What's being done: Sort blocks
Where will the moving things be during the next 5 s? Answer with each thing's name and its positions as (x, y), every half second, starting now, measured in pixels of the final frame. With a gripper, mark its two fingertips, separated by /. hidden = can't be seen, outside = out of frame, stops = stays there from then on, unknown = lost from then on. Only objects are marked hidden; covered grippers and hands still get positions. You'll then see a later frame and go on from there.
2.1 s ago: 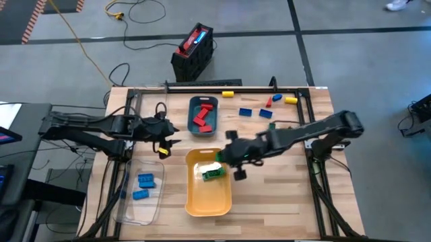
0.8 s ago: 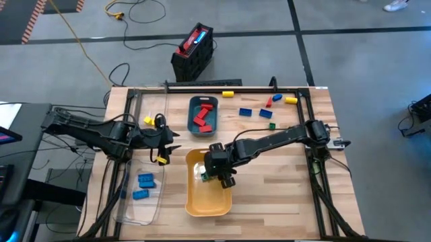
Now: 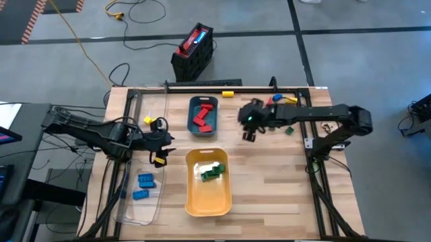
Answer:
yellow cylinder block: (291, 100) hidden hidden (291, 100) (291, 100) (291, 100) (290, 101) (288, 101) (243, 110) (214, 140) (202, 146)
robot's left gripper: (175, 139)/(176, 148) (175, 138)/(176, 147) (175, 137)/(176, 147) (173, 138)/(174, 147) (173, 139)/(173, 148) (173, 139)/(173, 149) (171, 139)/(171, 149) (171, 139)/(171, 149) (186, 141)/(186, 150) (194, 138)/(195, 148) (198, 138)/(200, 151)
robot's right gripper: (241, 125)/(243, 116) (265, 113)/(271, 105) (281, 109)/(286, 100) (285, 104)/(289, 96) (288, 104)/(291, 95) (288, 103)/(292, 95) (290, 107)/(293, 100) (288, 105)/(289, 102) (242, 114)/(243, 110) (212, 143)/(212, 138) (200, 150)/(199, 144)

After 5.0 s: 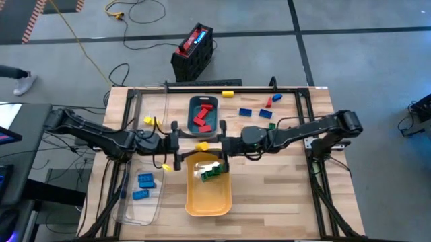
yellow cylinder block: (202, 146) (199, 146) (199, 145) (196, 145) (180, 131) (164, 117) (156, 113) hidden hidden hidden hidden
robot's left gripper: (198, 138)/(199, 151) (201, 141)/(202, 155) (202, 142)/(202, 150) (200, 142)/(200, 149) (181, 122)/(184, 128) (161, 115)/(164, 120) (154, 113)/(158, 117) (148, 107)/(152, 110) (151, 103)/(155, 106) (148, 105)/(155, 110) (157, 97)/(163, 104)
robot's right gripper: (201, 149)/(200, 144) (196, 149)/(196, 144) (198, 149)/(198, 144) (199, 151)/(199, 139) (214, 141)/(216, 128) (219, 157)/(222, 144) (221, 170)/(225, 157) (222, 172)/(225, 159) (220, 177)/(223, 164) (222, 182)/(224, 168) (231, 149)/(236, 136)

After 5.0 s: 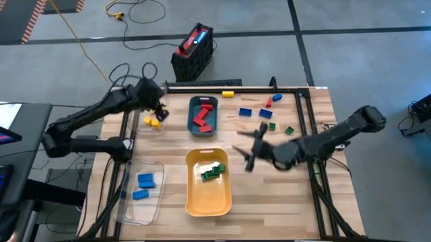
robot's left gripper: (159, 98)/(165, 105) (174, 117)/(178, 125) (178, 118)/(182, 127) (180, 119)/(184, 127) (180, 119)/(184, 127) (181, 120)/(185, 128) (181, 121)/(186, 129) (181, 121)/(185, 129) stops
robot's right gripper: (232, 145)/(237, 132) (241, 110)/(245, 99) (234, 100)/(236, 91) (232, 98)/(233, 89) (231, 97)/(232, 88) (229, 101)/(229, 92) (228, 103)/(228, 94) (229, 103)/(229, 97) (227, 103)/(228, 93) stops

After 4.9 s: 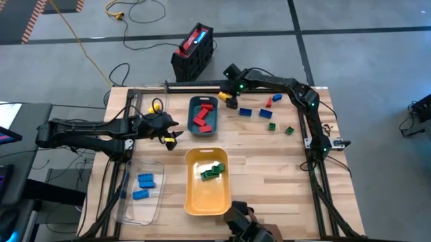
yellow cylinder block: (224, 97) (224, 97) (224, 99) (224, 101) (226, 98) (218, 106) (201, 128) (200, 128) (200, 128) (197, 126) (183, 121)
robot's left gripper: (179, 124)/(183, 131) (178, 124)/(182, 132) (178, 127)/(182, 135) (178, 127)/(182, 134) (178, 127)/(182, 134) (184, 122)/(187, 131) (192, 124)/(195, 134) (199, 122)/(201, 133) (200, 126)/(201, 132) (199, 128)/(200, 133) (176, 113)/(179, 117)
robot's right gripper: (225, 102)/(226, 92) (224, 103)/(226, 93) (224, 106)/(226, 96) (224, 105)/(225, 97) (229, 102)/(229, 99) (222, 110)/(222, 105) (205, 130)/(205, 125) (205, 130)/(204, 125) (204, 132)/(203, 127) (209, 134)/(207, 121) (222, 117)/(223, 104)

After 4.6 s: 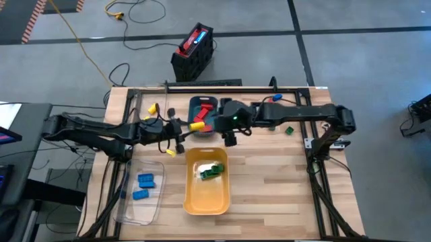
yellow cylinder block: (197, 126) (180, 119) (162, 113) (155, 118) (154, 123) (152, 126) (150, 127) (150, 127) (150, 127) (150, 127) hidden
robot's left gripper: (196, 125)/(197, 130) (171, 114)/(174, 119) (152, 114)/(157, 118) (144, 115)/(149, 118) (143, 121)/(147, 125) (143, 120)/(150, 126) (177, 111)/(182, 119) (201, 132)/(203, 141) (208, 138)/(208, 148) (209, 139)/(209, 149) (211, 135)/(211, 145)
robot's right gripper: (213, 130)/(212, 117) (224, 120)/(225, 107) (233, 132)/(235, 119) (232, 137)/(234, 123) (233, 138)/(234, 125) (232, 138)/(234, 125) (241, 122)/(245, 110) (248, 117)/(254, 107) (249, 121)/(255, 112) (254, 133)/(259, 123) (248, 116)/(251, 106)

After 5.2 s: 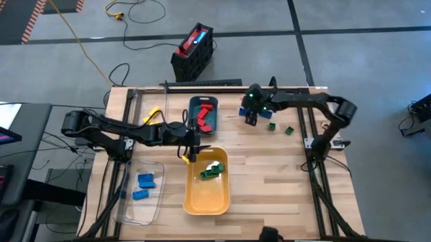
blue rectangular block: (245, 112) (245, 112) (244, 113) (243, 108) (227, 122) (217, 145) (217, 158) (211, 166) (209, 161) (206, 160) (203, 158)
robot's left gripper: (211, 135)/(211, 145) (210, 134)/(210, 144) (209, 135)/(208, 145) (204, 132)/(204, 142) (205, 133)/(204, 143) (200, 135)/(201, 146) (190, 137)/(190, 147) (180, 136)/(182, 147) (190, 145)/(190, 156) (192, 144)/(193, 155) (193, 143)/(194, 154)
robot's right gripper: (245, 114)/(248, 104) (243, 117)/(245, 108) (245, 116)/(246, 112) (242, 111)/(243, 107) (223, 126)/(223, 122) (216, 149)/(215, 143) (216, 162)/(215, 156) (210, 169)/(209, 164) (209, 167)/(208, 162) (210, 167)/(209, 162) (204, 163)/(204, 158)

